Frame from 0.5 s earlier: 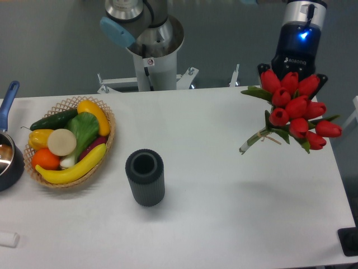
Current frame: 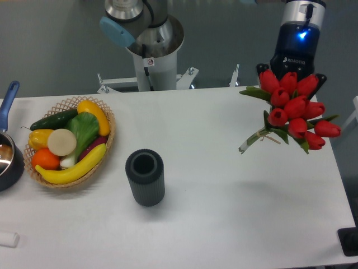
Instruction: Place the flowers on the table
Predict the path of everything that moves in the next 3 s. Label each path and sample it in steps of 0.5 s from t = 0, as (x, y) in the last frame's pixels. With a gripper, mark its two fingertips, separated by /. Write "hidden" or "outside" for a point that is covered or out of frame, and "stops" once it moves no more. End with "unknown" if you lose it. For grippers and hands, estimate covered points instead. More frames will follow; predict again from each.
red tulip bouquet: (291, 114) (284, 121) (273, 131) (253, 153) (235, 173) (223, 192) (223, 204)
gripper: (288, 120)/(270, 117) (292, 115)/(275, 113) (276, 129)/(260, 128) (262, 142)/(247, 140) (246, 162)/(233, 158) (230, 182)/(218, 178) (233, 197)/(222, 192)

